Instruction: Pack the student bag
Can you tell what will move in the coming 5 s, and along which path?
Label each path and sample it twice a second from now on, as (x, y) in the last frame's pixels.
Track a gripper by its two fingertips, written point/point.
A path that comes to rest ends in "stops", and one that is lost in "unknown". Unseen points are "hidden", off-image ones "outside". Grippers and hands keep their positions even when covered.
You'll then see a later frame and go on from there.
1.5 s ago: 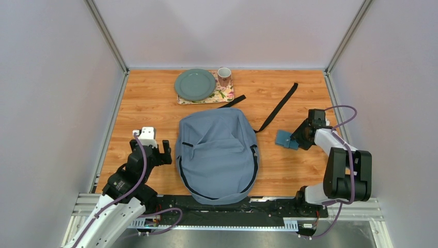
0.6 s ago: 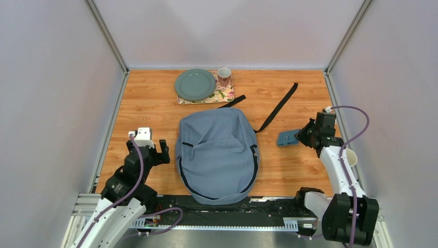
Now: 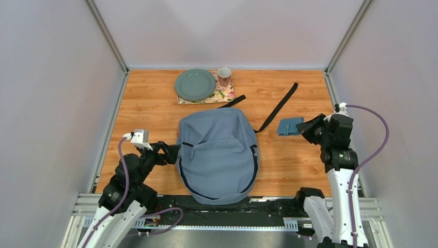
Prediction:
small teal wallet: (290, 127) (267, 131) (244, 136) (242, 136) (241, 137) (241, 137) (240, 137) (240, 135) (236, 135) (229, 138) (233, 153)
robot's left gripper: (163, 143)/(179, 144) (191, 137)/(203, 136) (219, 150)/(231, 150) (230, 143)/(240, 142) (232, 144)/(242, 143) (230, 145)/(240, 143) (227, 146)/(237, 144) (233, 142)/(240, 141) (236, 139)/(237, 139) (222, 137)/(223, 137) (227, 153)/(227, 155)
robot's right gripper: (297, 125)/(297, 125) (283, 117)/(283, 117) (255, 131)/(255, 131) (250, 132)/(250, 132) (248, 134)/(248, 134) (247, 135)/(247, 135) (249, 131)/(249, 131) (248, 129)/(248, 129) (249, 134)/(249, 134) (253, 132)/(259, 136) (248, 138)/(255, 136)

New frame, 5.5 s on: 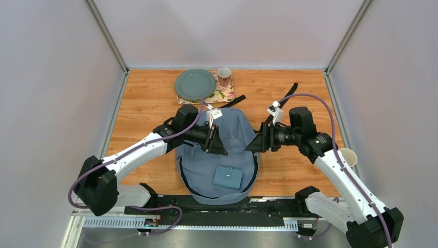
small teal wallet: (228, 177) (228, 177) (228, 177) (228, 177) (226, 176) (225, 166) (226, 163) (228, 161) (231, 158) (233, 149) (235, 145)
robot's left gripper: (227, 153)/(228, 154) (218, 166)/(225, 173) (207, 170)/(217, 176) (213, 174)/(222, 179) (214, 174)/(223, 179) (203, 146)/(217, 156) (221, 138)/(227, 153) (229, 153)/(226, 167) (231, 156)/(231, 156) (231, 141)/(231, 141) (234, 141)/(234, 141)
robot's right gripper: (246, 148)/(253, 147) (245, 158)/(252, 159) (239, 172)/(245, 174) (237, 175)/(241, 177) (236, 173)/(236, 173) (233, 161)/(233, 161) (236, 160)/(236, 160) (237, 160)/(237, 160) (238, 155)/(246, 148) (236, 153)/(247, 153) (231, 147)/(235, 146)

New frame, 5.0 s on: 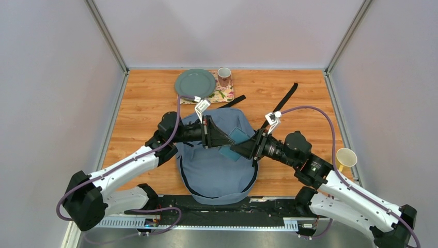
small teal wallet: (235, 145) (237, 144) (250, 142) (254, 142) (253, 142) (253, 143) (252, 144) (250, 145) (250, 146) (244, 151) (240, 153)
robot's left gripper: (234, 141)/(234, 141) (233, 137)/(234, 140) (207, 120)/(219, 126) (201, 126)/(211, 131) (202, 124)/(213, 133) (207, 127)/(215, 138) (210, 137)/(216, 149) (211, 141)/(215, 146) (211, 139)/(211, 139) (214, 131)/(214, 131) (213, 136)/(213, 136)
robot's right gripper: (231, 147)/(235, 146) (235, 147)/(236, 147) (249, 145)/(250, 145) (253, 144)/(253, 144) (252, 145)/(252, 145) (252, 145)/(253, 145) (251, 145)/(252, 145) (250, 146)/(251, 146) (251, 146)/(252, 146) (241, 154)/(242, 154) (239, 154)/(239, 154)

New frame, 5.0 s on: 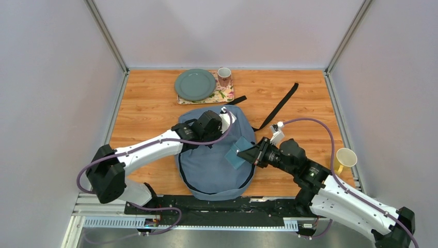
blue-grey backpack: (216, 152) (216, 152) (217, 151) (218, 148) (218, 147) (219, 148) (221, 149) (222, 150) stops
robot's left gripper: (213, 136)/(213, 136) (212, 136)/(215, 139) (214, 143)/(217, 148) (218, 140)/(218, 140) (215, 136)/(215, 136) (213, 135)/(214, 136) (216, 135)/(223, 145) (225, 140)/(228, 145) (224, 138)/(224, 138) (220, 132)/(220, 132) (221, 131)/(221, 131)

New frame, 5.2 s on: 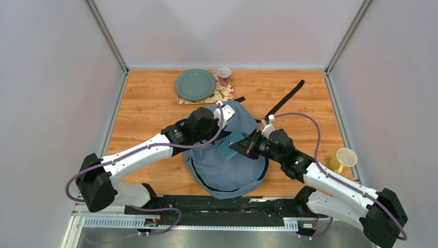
small teal wallet: (232, 145) (226, 147) (227, 140) (227, 136) (228, 136) (228, 136) (229, 137) (225, 135) (222, 134) hidden hidden
robot's right gripper: (231, 146)/(231, 146) (224, 149)/(224, 149) (227, 137)/(227, 138) (224, 135)/(224, 135) (225, 135)/(225, 136) (226, 133)/(226, 134) (227, 135)/(227, 135) (227, 135)/(227, 136) (222, 131)/(222, 131) (219, 122)/(219, 123) (211, 126)/(211, 126)

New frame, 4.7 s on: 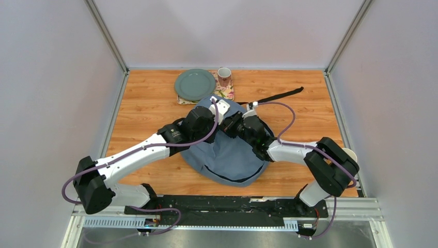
blue-grey backpack: (227, 143) (224, 140) (224, 140) (222, 140) (222, 140) (223, 140) (224, 140) (221, 143) (215, 149) stops
robot's left gripper: (219, 128)/(219, 128) (215, 128)/(215, 128) (214, 128)/(214, 128) (214, 128)/(214, 128) (213, 128)/(216, 130) (206, 136)/(219, 144) (205, 146)/(218, 153) (206, 144)/(217, 151) (215, 143)/(225, 153) (209, 151)/(219, 161) (209, 138)/(221, 150)
robot's right gripper: (215, 120)/(216, 121) (208, 128)/(209, 128) (222, 126)/(226, 127) (215, 125)/(215, 126) (220, 123)/(225, 125) (247, 120)/(255, 122) (257, 119)/(269, 122) (261, 142)/(261, 142) (254, 161)/(255, 162) stops

